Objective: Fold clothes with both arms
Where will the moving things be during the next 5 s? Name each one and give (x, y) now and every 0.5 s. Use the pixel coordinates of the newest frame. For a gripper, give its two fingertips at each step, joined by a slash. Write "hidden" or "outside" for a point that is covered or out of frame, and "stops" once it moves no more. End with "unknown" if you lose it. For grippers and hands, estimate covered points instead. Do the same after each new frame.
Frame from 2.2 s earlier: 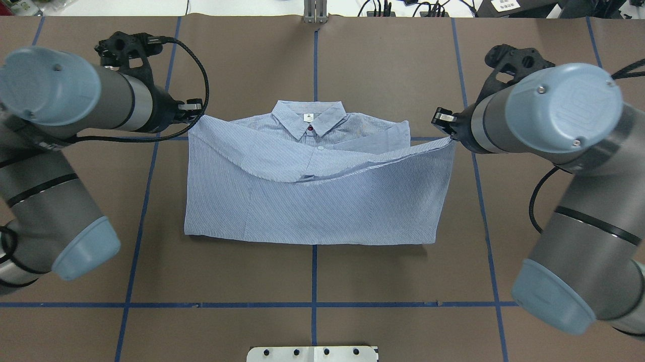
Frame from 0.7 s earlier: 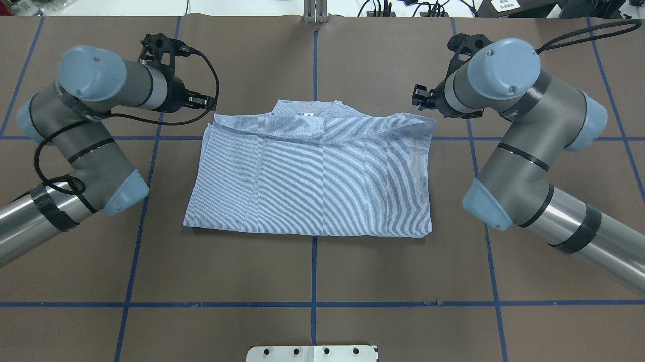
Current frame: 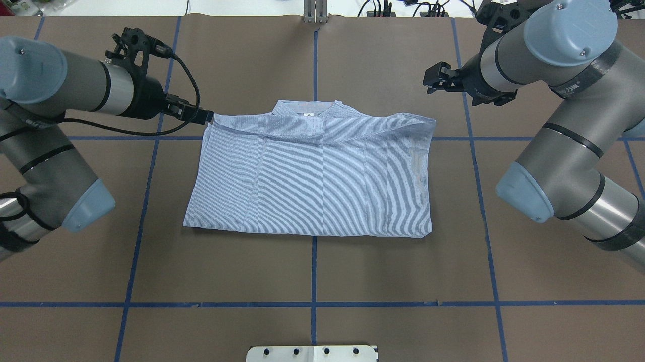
light blue striped shirt: (310, 172) (310, 172) (310, 172) (310, 172) (310, 172) (311, 171) (303, 163) (292, 151) (289, 139) stops
robot's left gripper: (179, 103)/(210, 118) (165, 170)/(195, 183) (174, 194)/(204, 206) (187, 212)/(213, 225) (197, 216)/(215, 225) (203, 212)/(203, 212) (173, 153)/(174, 153) (196, 87)/(196, 87) (224, 54)/(224, 55) (197, 47)/(217, 56) (172, 55)/(203, 68)
robot's right gripper: (431, 89)/(471, 100) (432, 89)/(472, 100) (432, 89)/(473, 100) (433, 89)/(474, 100) (432, 89)/(473, 100) (433, 90)/(473, 101) (432, 94)/(473, 104) (431, 95)/(472, 105) (429, 95)/(470, 105) (408, 102)/(448, 115) (361, 134)/(400, 151)

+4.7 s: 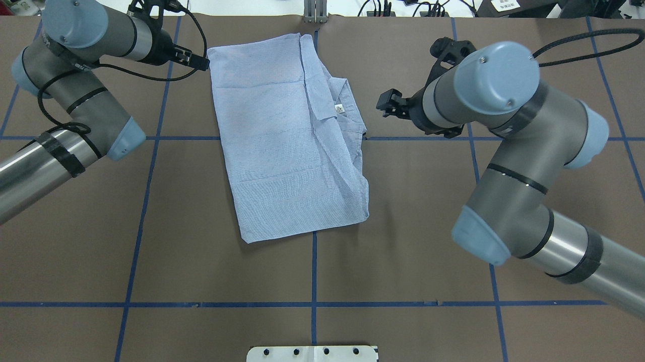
robot's left gripper: (178, 51)/(209, 65) (171, 57)/(201, 71) (169, 60)/(200, 73) (170, 60)/(200, 74) (171, 60)/(201, 74) (171, 61)/(201, 74) (170, 63)/(200, 76) (169, 64)/(199, 77) (191, 91)/(222, 97) (216, 171)/(247, 162) (232, 214)/(259, 196)
robot's right gripper: (387, 113)/(426, 129) (342, 148)/(378, 167) (316, 154)/(344, 179) (326, 175)/(350, 198) (344, 178)/(370, 199) (344, 175)/(371, 196) (344, 180)/(360, 193) (339, 182)/(340, 182) (336, 168)/(337, 169) (343, 164)/(344, 164) (344, 163)/(345, 163)

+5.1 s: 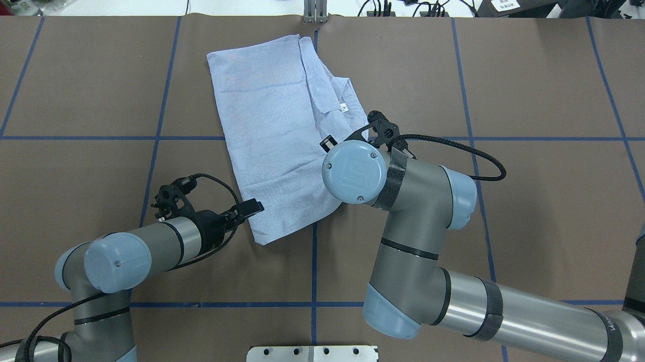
light blue striped shirt: (285, 138) (285, 138) (285, 138) (286, 137) (288, 137) (298, 155) (312, 190) (317, 199) (317, 191) (316, 184) (315, 179)
robot's left gripper: (234, 222)/(261, 205) (242, 240)/(270, 224) (252, 239)/(278, 225) (259, 236)/(282, 222) (273, 227)/(276, 225) (282, 225)/(283, 225) (275, 234)/(275, 233) (266, 230)/(267, 229) (277, 177)/(278, 177) (278, 142)/(279, 142) (277, 131)/(278, 131)
robot's right gripper: (345, 163)/(345, 163) (346, 161)/(346, 162) (346, 161)/(346, 162) (346, 161)/(346, 161) (348, 162)/(348, 162) (362, 187)/(363, 187) (372, 243)/(373, 244) (382, 229)/(383, 229) (368, 182)/(369, 182) (359, 157)/(360, 157) (351, 148)/(351, 149)

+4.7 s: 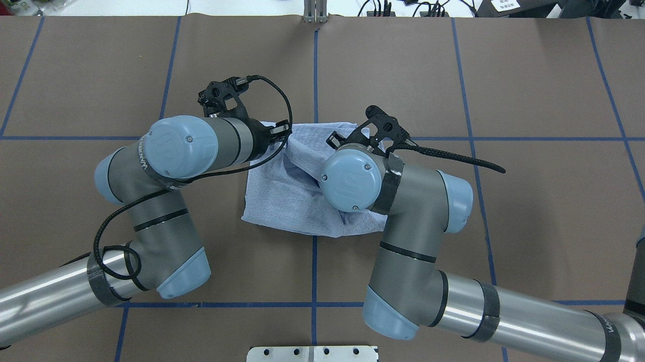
light blue striped shirt: (315, 181) (315, 176) (314, 175) (314, 175) (314, 175) (315, 174) (315, 172) stops
robot's left gripper: (279, 136)/(280, 135) (273, 128)/(274, 128) (257, 123)/(276, 121) (217, 103)/(251, 109) (196, 97)/(230, 107) (191, 96)/(225, 106) (184, 96)/(218, 106) (176, 97)/(211, 107) (164, 108)/(198, 119) (119, 114)/(154, 131) (88, 102)/(123, 125)
robot's right gripper: (356, 152)/(356, 152) (348, 148)/(349, 148) (346, 135)/(362, 145) (337, 119)/(371, 139) (297, 165)/(333, 180) (295, 167)/(330, 177) (302, 126)/(335, 137) (319, 81)/(351, 92) (342, 79)/(378, 90) (439, 104)/(479, 105) (607, 143)/outside

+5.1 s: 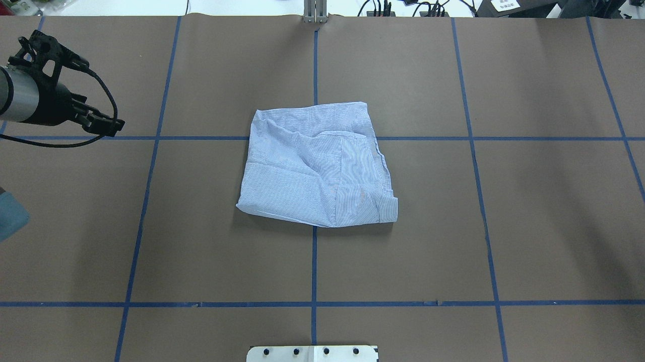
robot's left gripper: (86, 103)/(121, 125) (29, 109)/(67, 126) outside outside outside outside outside outside stops

